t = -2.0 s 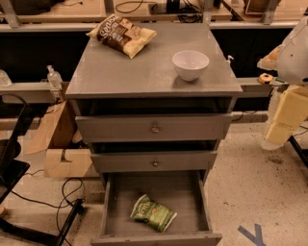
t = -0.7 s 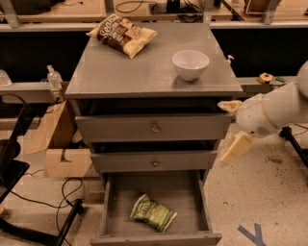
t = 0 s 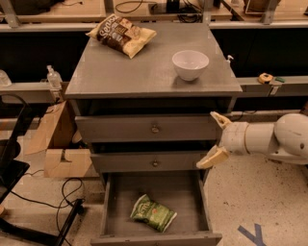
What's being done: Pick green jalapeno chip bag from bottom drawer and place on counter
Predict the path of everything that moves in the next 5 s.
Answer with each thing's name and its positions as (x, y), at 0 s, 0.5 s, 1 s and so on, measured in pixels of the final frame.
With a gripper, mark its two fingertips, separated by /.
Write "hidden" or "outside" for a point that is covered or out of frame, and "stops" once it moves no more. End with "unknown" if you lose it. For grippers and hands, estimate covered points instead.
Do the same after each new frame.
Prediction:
white gripper with yellow fingers: (197, 166)/(211, 113) (194, 178)/(211, 126) (184, 193)/(202, 145) (173, 206)/(189, 165) (165, 216)/(179, 178) (155, 222)/(168, 186) (146, 225)/(159, 190) (144, 225)/(155, 194) (144, 221)/(151, 201) (144, 217)/(148, 206) (144, 216)/(146, 209)

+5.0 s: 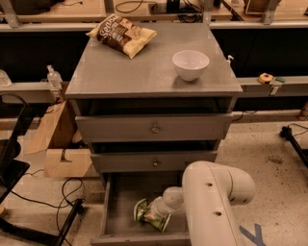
green jalapeno chip bag: (152, 215) (153, 215) (156, 212) (172, 211) (187, 200) (191, 177) (193, 158) (193, 148) (195, 121) (187, 76) (160, 53)
white gripper with yellow fingers: (144, 216)/(146, 209) (145, 215)/(148, 208) (150, 213)/(151, 206) (166, 211)/(166, 203) (180, 199)/(180, 190) (184, 175)/(185, 165) (185, 153)/(188, 144) (185, 144)/(187, 134) (185, 117)/(188, 106) (175, 70)/(181, 58) (150, 46)/(157, 34)

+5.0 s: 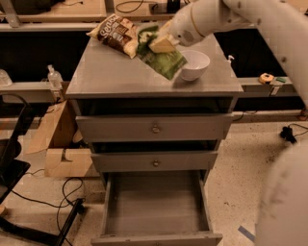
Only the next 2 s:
green jalapeno chip bag: (160, 53) (145, 33) (144, 28) (137, 31) (133, 34)
white gripper with yellow fingers: (150, 46)/(157, 34) (134, 25)/(142, 14) (133, 20)/(141, 8) (126, 24)/(134, 13) (123, 27)/(130, 17)

